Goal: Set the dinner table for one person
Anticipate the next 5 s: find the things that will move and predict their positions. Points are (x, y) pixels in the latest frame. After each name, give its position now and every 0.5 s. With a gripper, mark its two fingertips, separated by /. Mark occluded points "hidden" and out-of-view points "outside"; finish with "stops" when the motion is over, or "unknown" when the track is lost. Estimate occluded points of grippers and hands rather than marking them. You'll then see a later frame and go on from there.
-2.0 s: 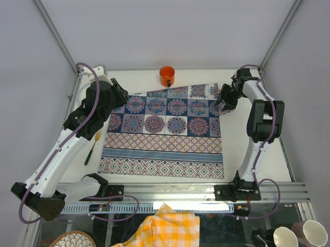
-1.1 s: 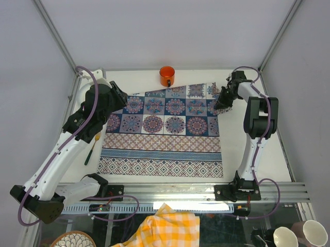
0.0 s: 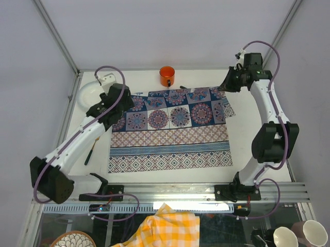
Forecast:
patterned cloth placemat: (170, 129) (175, 129) (177, 129) (178, 129) (179, 129) (179, 129) (179, 129) (179, 128) (180, 129) (176, 114) (170, 95)
robot's left gripper: (116, 105)/(128, 100) (110, 103)/(121, 97) (119, 107)/(130, 102) (120, 105)/(131, 101) (124, 100)/(134, 97) (121, 102)/(130, 99) (123, 101)/(130, 99) (127, 101)/(130, 100) (128, 103)/(128, 103) (120, 73)/(121, 73) (100, 60)/(101, 60)
robot's right gripper: (220, 89)/(220, 89) (226, 89)/(226, 89) (229, 89)/(229, 89) (230, 89)/(230, 89) (230, 89)/(230, 89) (230, 89)/(230, 89) (230, 90)/(230, 90) (230, 90)/(230, 90) (230, 90)/(230, 90) (238, 81)/(238, 81) (253, 70)/(253, 70)

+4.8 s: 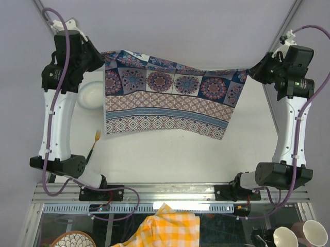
patterned cloth placemat: (169, 95) (172, 97) (178, 98) (217, 106) (225, 109) (224, 112) (220, 115) (216, 117) (214, 116) stops
robot's left gripper: (103, 58)/(104, 57) (91, 67)/(92, 66) (99, 62)/(100, 61) (85, 59)/(86, 59) (108, 78)/(121, 69) (121, 124)/(133, 115) (137, 149)/(145, 138) (161, 161)/(174, 160) (163, 169)/(176, 178) (171, 163)/(185, 172) (178, 167)/(191, 176)
robot's right gripper: (248, 72)/(248, 72) (260, 64)/(260, 64) (254, 56)/(254, 56) (264, 58)/(264, 58) (263, 58)/(263, 58) (262, 58)/(262, 58) (261, 57)/(261, 57) (254, 58)/(254, 58) stops

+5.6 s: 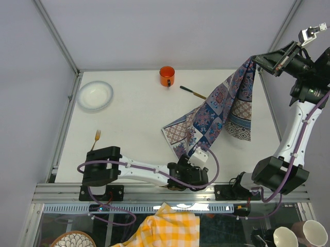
patterned cloth placemat: (213, 116) (213, 116) (213, 116) (212, 117) (202, 118) (184, 110) (179, 113) (174, 117) (165, 109) (169, 111) (178, 116)
robot's left gripper: (184, 168)/(197, 177) (184, 168)/(195, 176) (184, 168)/(193, 174) (188, 168)/(188, 168) (131, 123)/(132, 123) (111, 99)/(112, 99) (80, 95)/(81, 95) (94, 97)/(95, 97) (88, 79)/(89, 79) (99, 86)/(100, 86) (128, 74)/(129, 75)
robot's right gripper: (252, 57)/(252, 57) (252, 57)/(252, 57) (252, 57)/(252, 57) (252, 57)/(252, 57) (249, 58)/(249, 58) (244, 61)/(244, 61) (251, 65)/(251, 65) (246, 83)/(246, 83) (257, 49)/(257, 49) (249, 69)/(249, 69) (248, 72)/(248, 72)

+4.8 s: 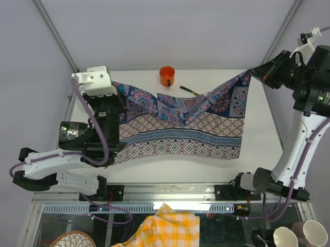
patterned cloth placemat: (180, 123) (173, 103) (200, 114) (192, 114) (175, 109) (169, 109) (169, 122) (170, 119) stops
robot's left gripper: (112, 85)/(113, 85) (151, 44)/(152, 45) (144, 78)/(145, 78) (118, 80)/(118, 80) (99, 85)/(99, 84) (94, 80)/(95, 79) (100, 93)/(100, 93) (108, 88)/(108, 87) (105, 76)/(107, 72) (122, 89)/(125, 86) (124, 112)/(127, 109)
robot's right gripper: (249, 71)/(249, 71) (248, 72)/(248, 72) (247, 72)/(247, 72) (246, 76)/(246, 76) (240, 75)/(240, 75) (245, 73)/(245, 73) (246, 84)/(246, 84) (237, 77)/(237, 78) (231, 69)/(242, 78) (220, 93)/(230, 99) (212, 116)/(222, 120)

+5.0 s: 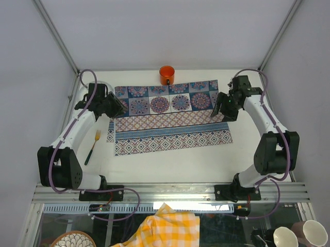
robot's left gripper: (124, 113)/(127, 109) (115, 131)/(122, 125) (111, 141)/(118, 134) (107, 142)/(114, 134) (105, 142)/(111, 136) (111, 137)/(112, 136) stops
robot's right gripper: (212, 116)/(222, 120) (203, 121)/(213, 124) (202, 120)/(213, 123) (202, 119)/(212, 121) (201, 118)/(212, 121) (210, 127)/(221, 129) (210, 135)/(218, 139) (178, 139)/(188, 136) (162, 154)/(168, 144) (155, 155)/(159, 144) (154, 147)/(155, 147)

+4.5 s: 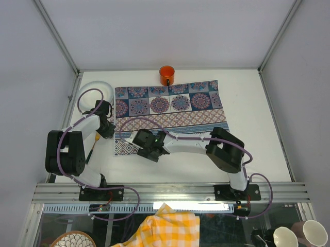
patterned cloth placemat: (170, 118) (171, 118) (172, 118) (174, 120) (175, 122) (174, 125) (172, 128) stops
robot's left gripper: (112, 137)/(112, 136) (112, 136)/(113, 136) (116, 137)/(116, 137) (121, 145)/(121, 144) (127, 151)/(128, 150) (128, 153)/(128, 153) (123, 162)/(128, 156) (123, 146)/(129, 140) (124, 124)/(132, 120) (116, 123)/(126, 120) (100, 126)/(110, 120)
robot's right gripper: (155, 155)/(159, 144) (154, 147)/(154, 147) (154, 145)/(154, 145) (147, 136)/(149, 132) (158, 113)/(164, 109) (189, 102)/(197, 100) (189, 101)/(199, 99) (197, 98)/(208, 98) (198, 96)/(208, 98) (196, 98)/(206, 100) (196, 101)/(206, 103)

